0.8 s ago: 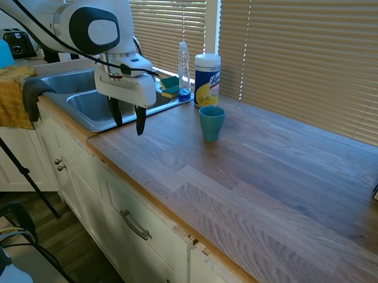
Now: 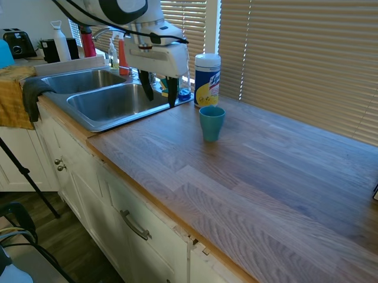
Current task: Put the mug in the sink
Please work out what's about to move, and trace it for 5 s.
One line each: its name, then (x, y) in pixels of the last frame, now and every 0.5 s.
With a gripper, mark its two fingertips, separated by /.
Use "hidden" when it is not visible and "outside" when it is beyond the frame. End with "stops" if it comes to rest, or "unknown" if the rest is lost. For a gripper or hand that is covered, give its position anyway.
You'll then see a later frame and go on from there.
teal mug: (211, 123) (211, 123) (211, 123) (211, 123) (210, 123) (207, 122) (194, 104) (165, 84) (142, 79) hidden hidden
gripper: (173, 105)/(154, 99) (201, 101)/(182, 96) (208, 119)/(191, 112) (208, 124)/(192, 117) (204, 124)/(195, 120) (201, 123)/(198, 122) (195, 108)/(195, 108) (153, 79)/(153, 79) (136, 87)/(135, 87) (137, 111)/(137, 111) (137, 127)/(137, 127)

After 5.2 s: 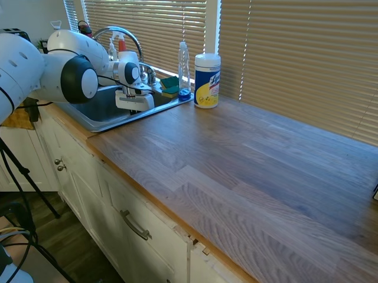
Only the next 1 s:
gripper: (138, 128)/(138, 128) (139, 127)/(139, 127) (143, 120)/(138, 119)

